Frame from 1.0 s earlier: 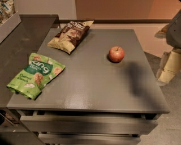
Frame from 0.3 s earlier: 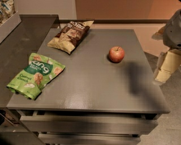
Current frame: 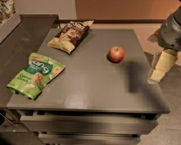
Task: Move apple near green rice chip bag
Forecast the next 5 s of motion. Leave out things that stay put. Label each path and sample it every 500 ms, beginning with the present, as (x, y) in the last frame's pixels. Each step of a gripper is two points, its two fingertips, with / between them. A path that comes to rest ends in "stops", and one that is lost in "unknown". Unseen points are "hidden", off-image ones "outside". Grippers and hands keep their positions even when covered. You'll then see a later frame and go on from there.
red apple: (117, 54) (117, 54) (117, 54) (117, 54) (117, 54) (117, 54) (117, 54) (117, 54) (118, 52) (114, 51) (106, 52)
robot gripper: (151, 82)/(149, 39) (135, 75)/(141, 42) (126, 71)/(133, 43) (120, 67)/(127, 43) (115, 64)/(123, 45) (112, 62)/(119, 47) (112, 61)/(117, 49) (112, 60)/(116, 50) (113, 59)/(117, 49) (110, 59)/(113, 48) (104, 62)/(107, 49)

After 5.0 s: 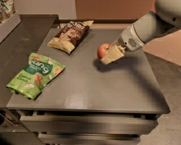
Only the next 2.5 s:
red apple: (106, 52) (95, 62) (84, 71) (76, 74) (71, 76) (70, 77)
robot gripper: (104, 62)/(107, 49) (93, 72)/(96, 56) (83, 82)/(86, 64) (76, 86)/(78, 67) (71, 87)/(72, 69) (70, 88)/(71, 70)

